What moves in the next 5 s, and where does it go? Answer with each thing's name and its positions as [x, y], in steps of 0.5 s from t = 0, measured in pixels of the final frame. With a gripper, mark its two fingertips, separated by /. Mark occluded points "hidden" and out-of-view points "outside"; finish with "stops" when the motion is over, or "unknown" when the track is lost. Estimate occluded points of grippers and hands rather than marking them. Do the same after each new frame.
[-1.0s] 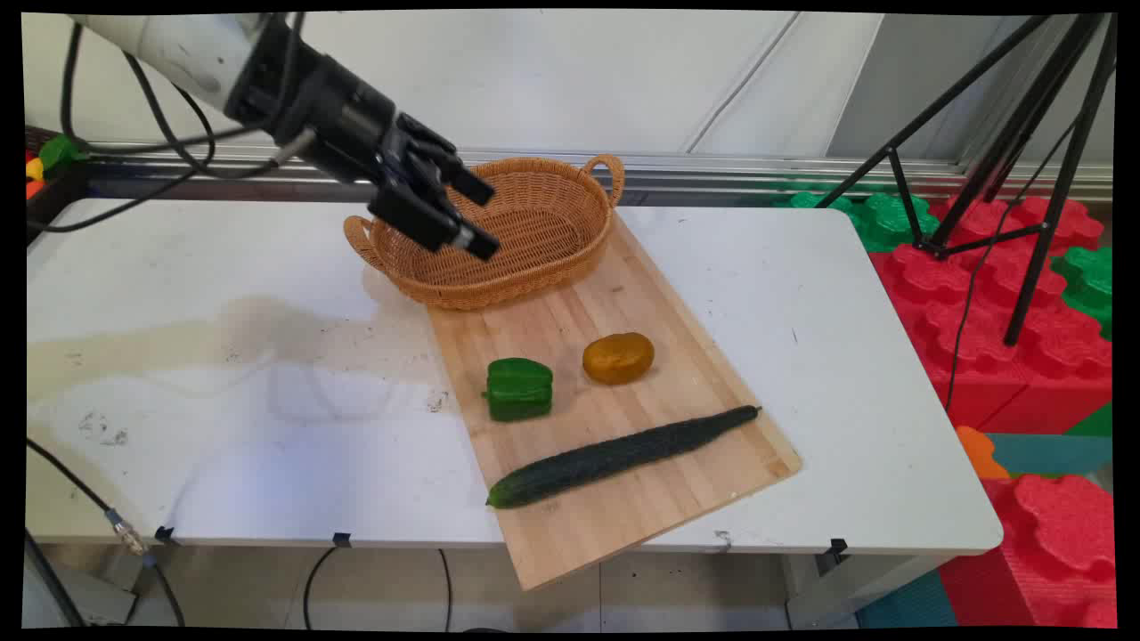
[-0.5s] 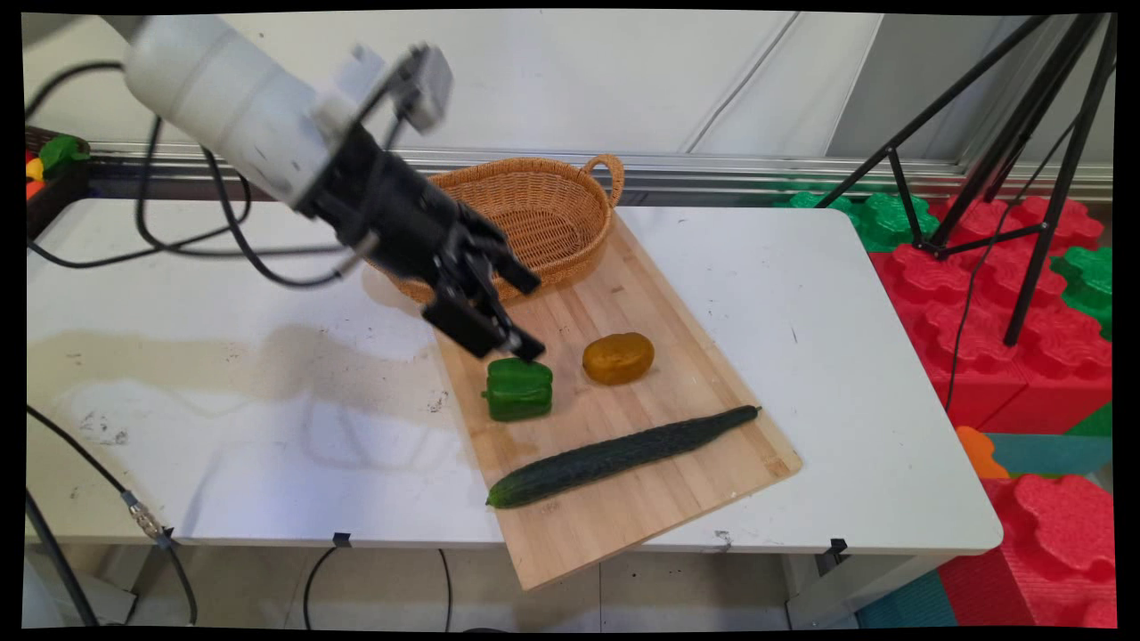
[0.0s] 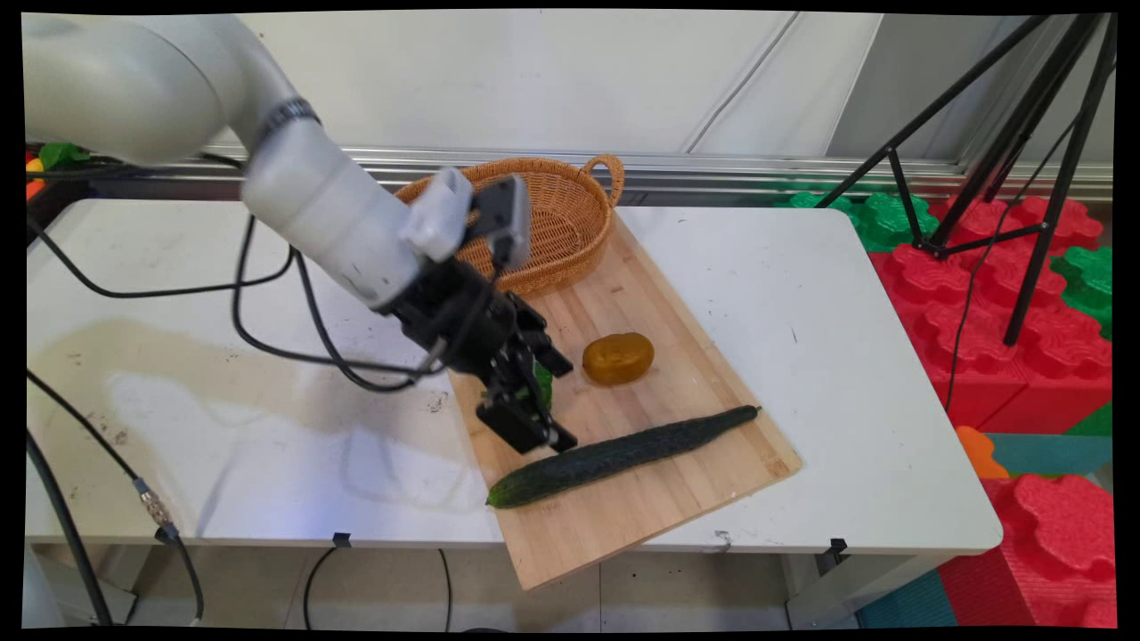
long dark green cucumber: [620, 454] [620, 454] [620, 454] [620, 454] [625, 457] [621, 443] [607, 396] [572, 326] [525, 243] [500, 196] [497, 189]
black robot gripper: [570, 445]/[568, 369] [578, 487]/[576, 411] [582, 500]/[579, 427] [587, 497]/[584, 437] [586, 484]/[583, 446] [585, 471]/[581, 435] [563, 428]/[559, 390] [521, 359]/[518, 319] [476, 275]/[474, 237] [458, 226]/[456, 192] [461, 215]/[459, 184]

